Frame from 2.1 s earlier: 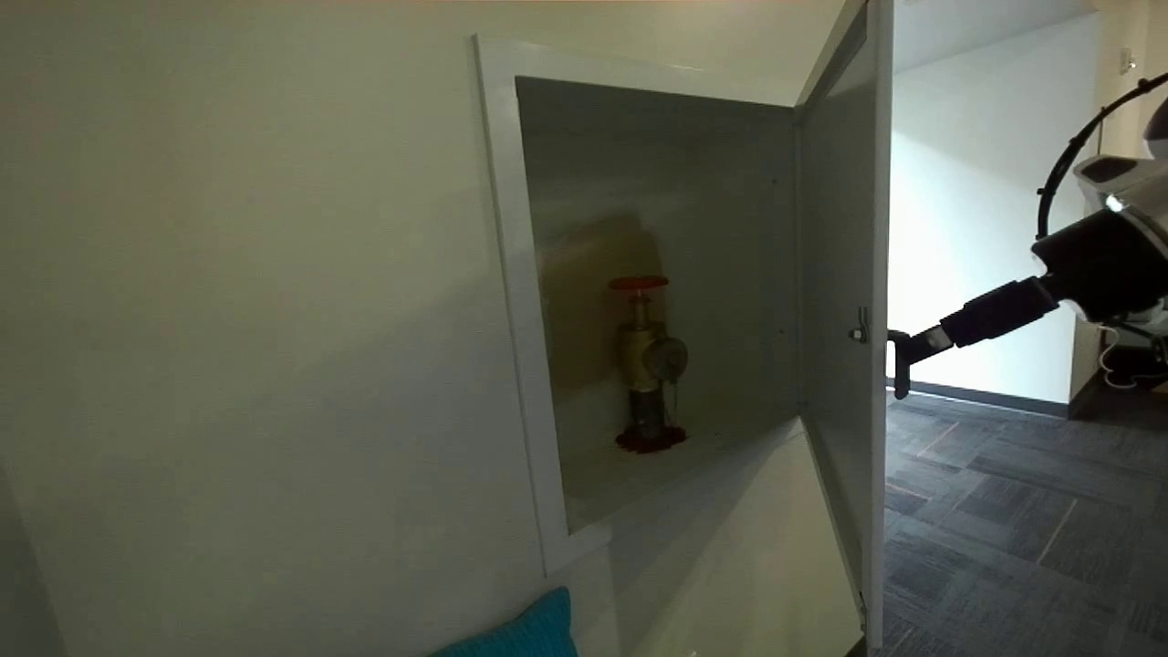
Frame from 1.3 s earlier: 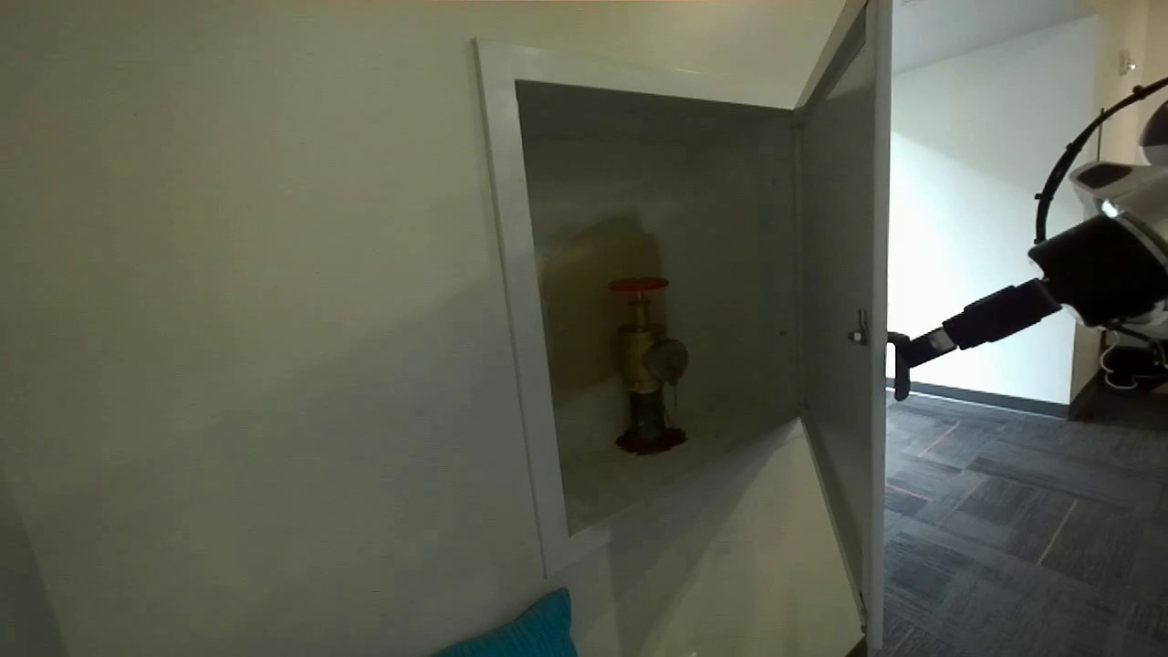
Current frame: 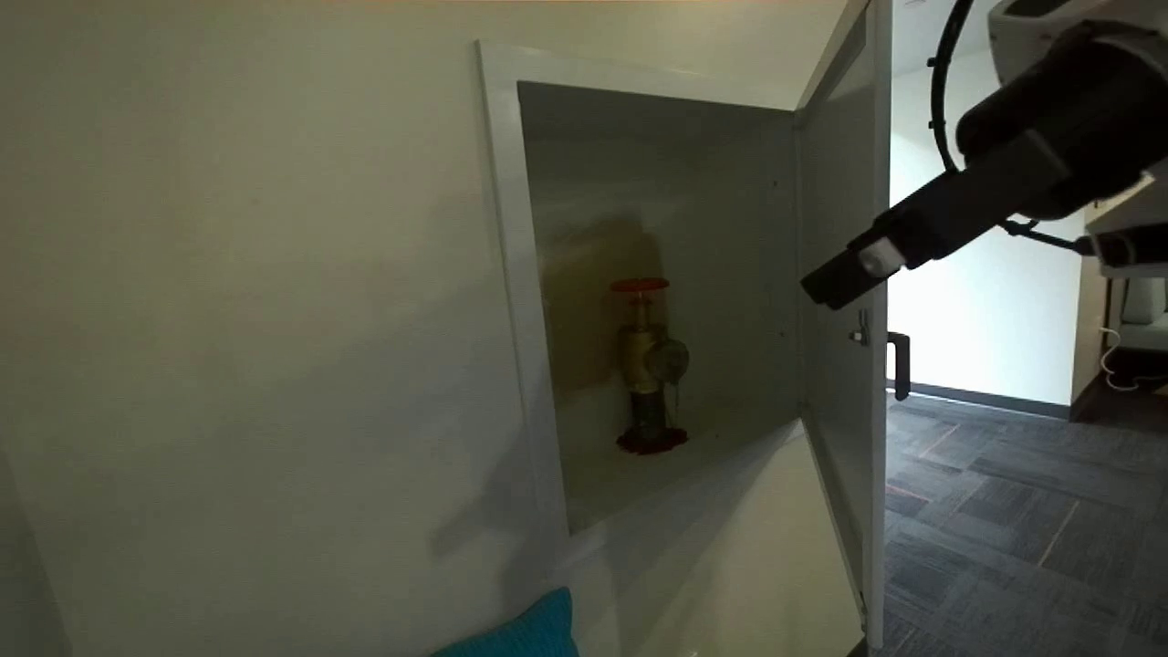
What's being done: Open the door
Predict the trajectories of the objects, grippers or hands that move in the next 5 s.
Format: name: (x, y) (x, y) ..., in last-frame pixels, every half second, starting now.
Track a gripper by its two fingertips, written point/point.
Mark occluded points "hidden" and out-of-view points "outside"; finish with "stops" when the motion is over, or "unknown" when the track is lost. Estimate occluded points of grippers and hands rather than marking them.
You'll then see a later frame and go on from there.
gray metal cabinet door: (847, 292) (847, 292) (847, 292) (847, 292) (847, 292) (847, 292) (847, 292) (847, 292) (850, 292) (862, 292) (912, 290)
gripper: (812, 288)/(829, 288) (780, 420)/(780, 469) (789, 531)/(809, 633) (803, 613)/outside (746, 544)/outside (735, 529)/(746, 647) (716, 472)/(725, 575) (724, 452)/(726, 494) (802, 492)/(803, 493) (837, 489)/(837, 490) (902, 481)/(902, 482)

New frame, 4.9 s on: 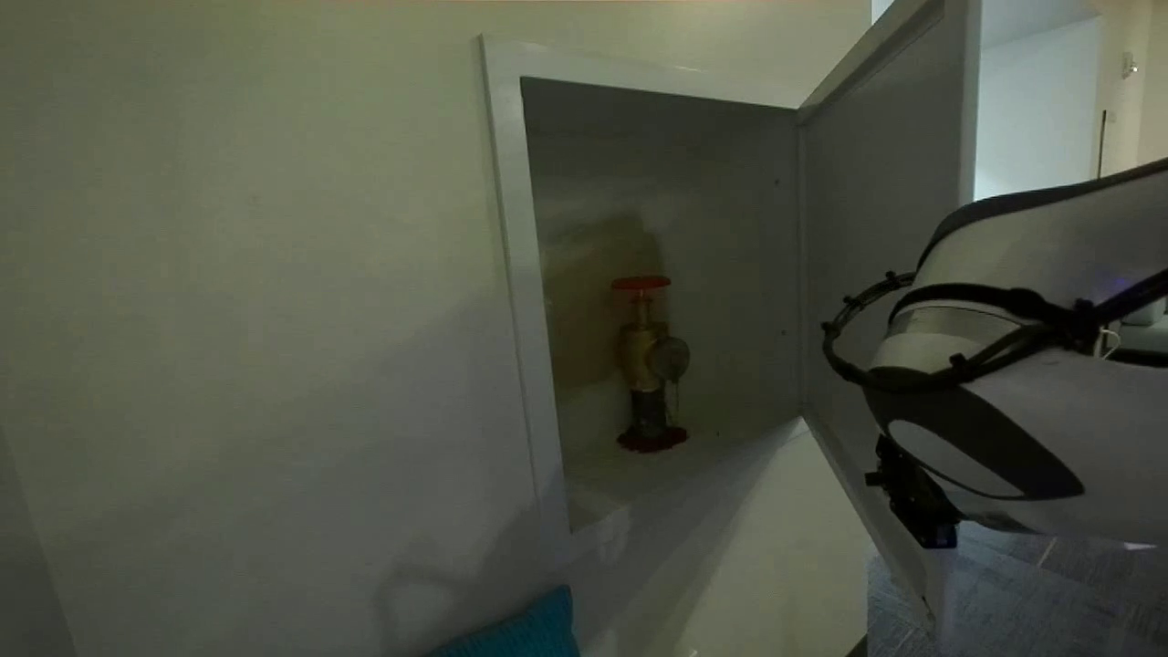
gray metal cabinet door: (892, 290) (968, 288) (1003, 282) (1013, 277) (1018, 272) (1019, 271) (1020, 271) (1020, 270) stops
gripper: (877, 484)/(877, 484) (979, 480)/(980, 481) (1094, 443)/(1094, 444) outside outside outside outside outside outside outside outside

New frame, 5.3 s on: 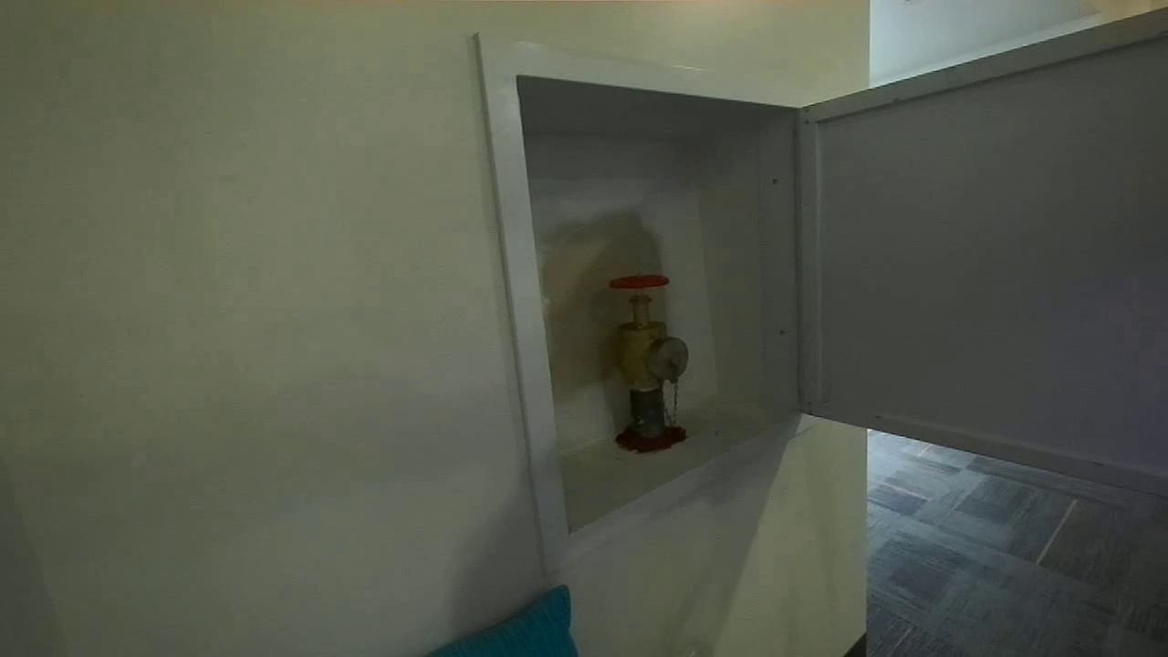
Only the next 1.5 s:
gripper: outside outside (1151, 195)/(1151, 195) (1118, 217)/(1117, 218)

